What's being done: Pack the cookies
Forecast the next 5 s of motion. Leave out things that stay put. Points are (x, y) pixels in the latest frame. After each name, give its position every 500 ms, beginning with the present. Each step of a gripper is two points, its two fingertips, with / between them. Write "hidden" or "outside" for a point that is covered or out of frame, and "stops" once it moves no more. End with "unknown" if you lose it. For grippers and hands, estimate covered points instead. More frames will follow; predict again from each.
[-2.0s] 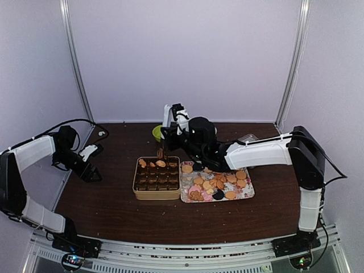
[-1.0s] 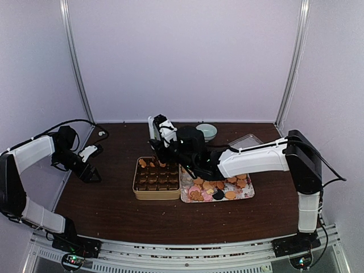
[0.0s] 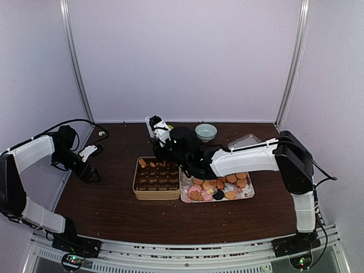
white-handled tongs: (155, 141) (156, 142) (156, 143) (157, 140) (190, 144) (223, 149) (223, 151) (223, 153) (223, 154) (223, 153) (226, 148)
robot's right gripper: (151, 139)/(157, 135) (152, 140)/(158, 136) (153, 141)/(158, 137) (154, 138)/(162, 132) (194, 135)/(204, 132) (221, 149)/(232, 146) (217, 150)/(226, 148) (220, 151)/(228, 149) (219, 153)/(229, 151) (222, 149)/(229, 148) (223, 147)/(232, 146)

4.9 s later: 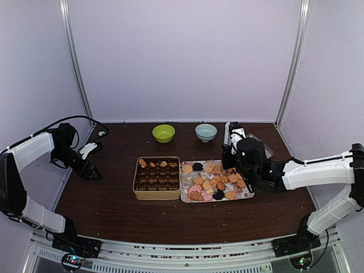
white-handled tongs: (226, 148) (227, 152) (232, 153) (236, 153) (234, 156) (235, 155) (244, 156) (244, 157) (242, 160) stops
leaf-shaped golden cookie: (241, 175) (241, 175) (241, 175) (241, 176) (240, 177) (239, 177) (237, 178) (235, 178) (233, 177) stops
robot's right gripper: (223, 146)/(230, 145) (226, 150)/(237, 148) (231, 150)/(239, 149) (234, 149)/(245, 148) (231, 152)/(242, 150) (232, 152)/(241, 151) (242, 152)/(250, 154) (242, 152)/(249, 154) (238, 157)/(247, 160) stops

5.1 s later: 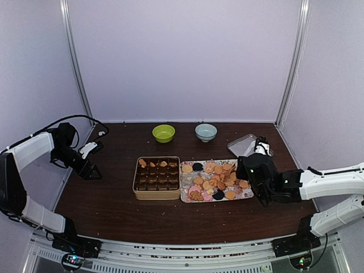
white-handled tongs: (241, 161) (241, 163) (240, 163) (241, 163) (241, 155) (218, 135) (182, 130) (176, 135) (171, 137) (168, 142) (168, 142)
leaf-shaped golden cookie: (232, 177) (229, 178) (224, 179) (221, 179) (219, 176) (198, 160) (175, 156) (177, 159) (173, 159) (172, 163) (172, 164)
robot's right gripper: (239, 159)/(249, 161) (239, 163)/(249, 166) (238, 161)/(246, 163) (239, 159)/(245, 161) (240, 152)/(245, 153) (215, 132)/(221, 133) (179, 129)/(185, 127) (173, 135)/(178, 132) (168, 135)/(173, 132) (167, 142)/(171, 138) (164, 141)/(173, 135)

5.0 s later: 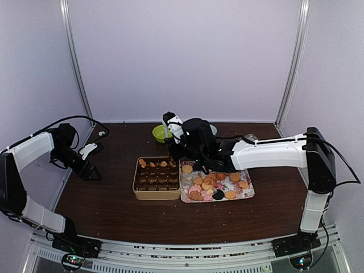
white-handled tongs: (168, 142) (212, 143) (241, 161) (241, 162) (221, 149) (201, 137) (180, 128) (153, 140) (134, 147) stops
round golden cookie: (243, 184) (243, 184) (243, 184) (244, 184) (223, 174) (201, 163) (180, 155) (157, 164) (140, 168) (140, 167) (143, 169)
robot's right gripper: (165, 140)/(174, 135) (210, 143)/(219, 139) (238, 161)/(249, 159) (239, 160)/(249, 158) (243, 159)/(249, 158) (243, 145)/(249, 144) (163, 124)/(169, 121) (135, 143)/(140, 140) (131, 145)/(136, 142) (132, 143)/(136, 140) (133, 145)/(140, 140)

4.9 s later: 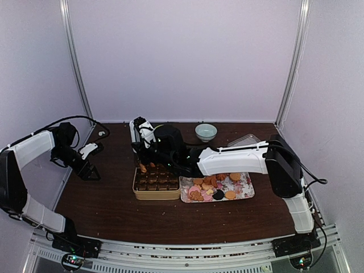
white-handled tongs: (136, 146) (136, 146) (171, 130) (202, 151) (205, 154) (207, 155) (209, 155) (211, 153) (212, 149) (189, 135) (164, 136)
gold cookie tin: (157, 178) (157, 178) (157, 178) (158, 178) (161, 177) (164, 177) (167, 176) stops
floral tray of cookies: (217, 181) (217, 181) (217, 181) (217, 181) (220, 181) (223, 182) (225, 182) stops
leaf-shaped golden cookie: hidden hidden (163, 164) (164, 164) (168, 163) (171, 163) (174, 163) stops
leaf-shaped golden cookie: hidden hidden (172, 164) (173, 164) (177, 163) (180, 163) (183, 163) stops
round golden cookie: (143, 168) (142, 173) (142, 173) (142, 173) (146, 171) (149, 171) (152, 170) stops
round golden cookie: (198, 181) (198, 181) (198, 181) (199, 181) (202, 181) (204, 181) (207, 181) (207, 179) (206, 176) (183, 164) (163, 164)
ridged golden cookie: (209, 181) (209, 181) (209, 181) (210, 181) (213, 181) (216, 182) (219, 182) stops
robot's left gripper: (92, 171)/(99, 179) (93, 171)/(100, 178) (109, 156)/(116, 161) (126, 156)/(133, 162) (137, 160)/(143, 167) (140, 174)/(145, 180) (134, 170)/(138, 176) (124, 165)/(129, 171) (113, 160)/(118, 166) (104, 163)/(110, 169) (101, 164)/(107, 171)
robot's right gripper: (133, 144)/(139, 140) (134, 144)/(140, 140) (172, 121)/(180, 118) (202, 151)/(210, 148) (202, 151)/(211, 148) (205, 154)/(215, 150) (204, 155)/(214, 152) (208, 156)/(215, 154) (210, 148)/(216, 146) (192, 128)/(198, 127) (158, 133)/(163, 131)

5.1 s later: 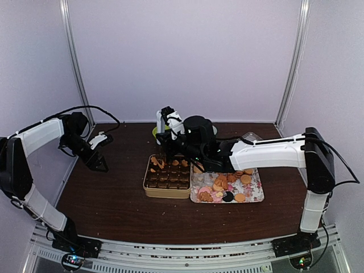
white-handled tongs: (160, 137) (160, 143) (162, 148) (165, 143) (169, 136) (215, 155) (224, 160) (223, 158) (221, 157) (211, 149) (200, 140)
round golden cookie: (161, 164) (163, 167) (165, 169) stops
ridged golden cookie: (220, 182) (220, 182) (220, 182) (220, 182) (220, 182) (220, 182) (220, 182) (221, 181) (222, 180) (211, 174) (197, 166)
robot's right gripper: (158, 135)/(163, 132) (158, 140)/(162, 137) (157, 148)/(162, 145) (158, 150)/(164, 145) (166, 136)/(174, 132) (215, 155)/(224, 151) (221, 159)/(229, 156) (226, 155)/(231, 154) (217, 157)/(228, 154) (220, 154)/(227, 152) (215, 138)/(222, 136)

